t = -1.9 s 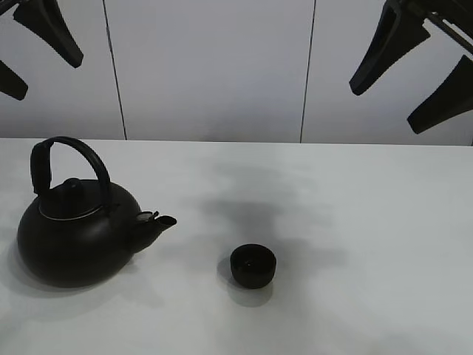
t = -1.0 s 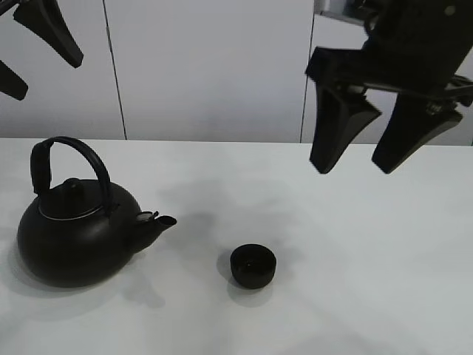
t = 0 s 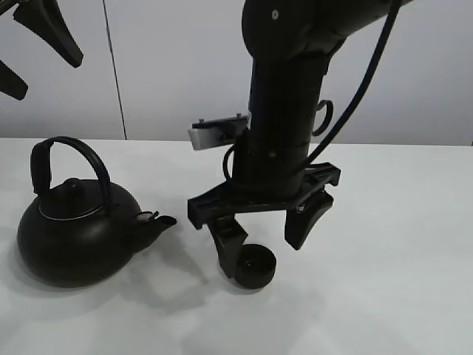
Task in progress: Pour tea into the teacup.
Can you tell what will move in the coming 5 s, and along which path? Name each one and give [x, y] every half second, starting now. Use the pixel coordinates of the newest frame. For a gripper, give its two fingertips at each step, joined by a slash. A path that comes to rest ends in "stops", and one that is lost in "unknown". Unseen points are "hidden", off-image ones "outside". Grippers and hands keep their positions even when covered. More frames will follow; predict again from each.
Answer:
small black teacup: [253, 266] [246, 250] [240, 234] [234, 217] [222, 217] [209, 230] [201, 237] [202, 235] [205, 224] [209, 210] [208, 211]
right gripper: [230, 275]/[294, 247] [224, 260]/[282, 238] [218, 245]/[269, 229] [212, 231]/[256, 220] [199, 230]/[244, 223] [187, 241]/[232, 237] [179, 247]/[224, 244] [180, 238]/[227, 236] [213, 207]/[262, 207] [263, 159]/[310, 160] [308, 101]/[357, 100]

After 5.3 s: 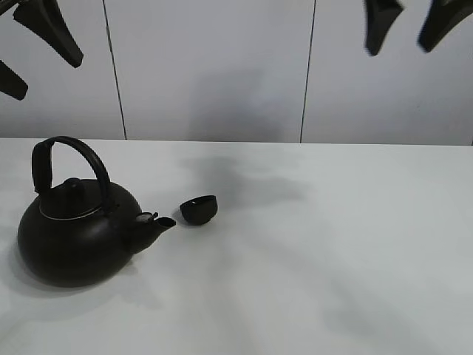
left gripper: [78, 64]/[24, 95] [78, 64]/[24, 95] [78, 64]/[24, 95] [78, 64]/[24, 95] [78, 64]/[24, 95] [78, 64]/[24, 95] [78, 64]/[24, 95] [77, 59]/[23, 88] [73, 40]/[19, 63] [69, 23]/[15, 39] outside

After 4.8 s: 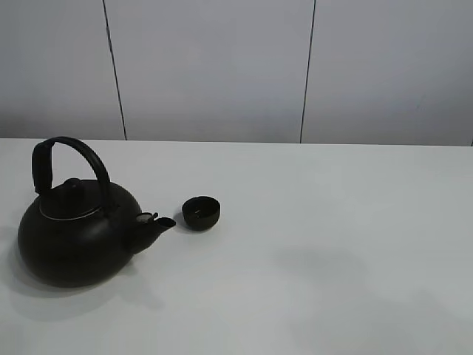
black teapot: [84, 221] [84, 221] [84, 221] [84, 221] [84, 221] [84, 221] [84, 221] [85, 222] [86, 222] [94, 205] [115, 175]
left gripper: outside outside [27, 58]/[0, 70] [43, 140]/[0, 169] [55, 154]/[11, 180] [67, 162]/[38, 180] [74, 164]/[63, 174] [75, 164]/[66, 172] [75, 164]/[69, 169] [82, 149]/[76, 155] [100, 125]/[99, 138]

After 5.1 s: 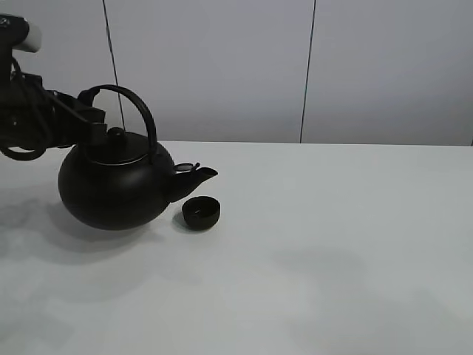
black teapot: [121, 167] [108, 154] [105, 160] [108, 166] [108, 169] [106, 169] [104, 169] [103, 169] [108, 164] [102, 164] [69, 177]
left gripper: [105, 118]/[105, 133] [106, 120]/[111, 130] [105, 128]/[109, 136] [109, 136]/[113, 145] [110, 139]/[113, 149] [110, 141]/[112, 151] [109, 142]/[111, 153] [108, 141]/[110, 153] [108, 133]/[112, 143] [94, 131]/[97, 140] [58, 144]/[54, 155]

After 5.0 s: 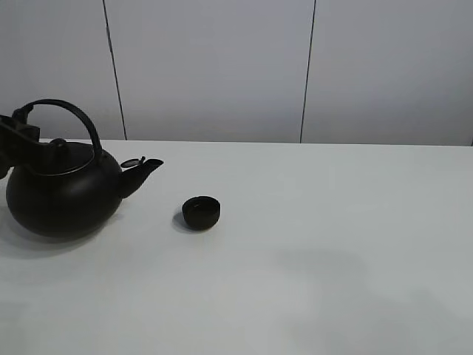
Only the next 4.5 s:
black teapot: [69, 177] [73, 189] [75, 195] stops
left gripper: [58, 144]/[54, 155] [62, 156]/[58, 167] [54, 155]/[49, 168] [38, 145]/[30, 160] outside outside outside outside outside outside

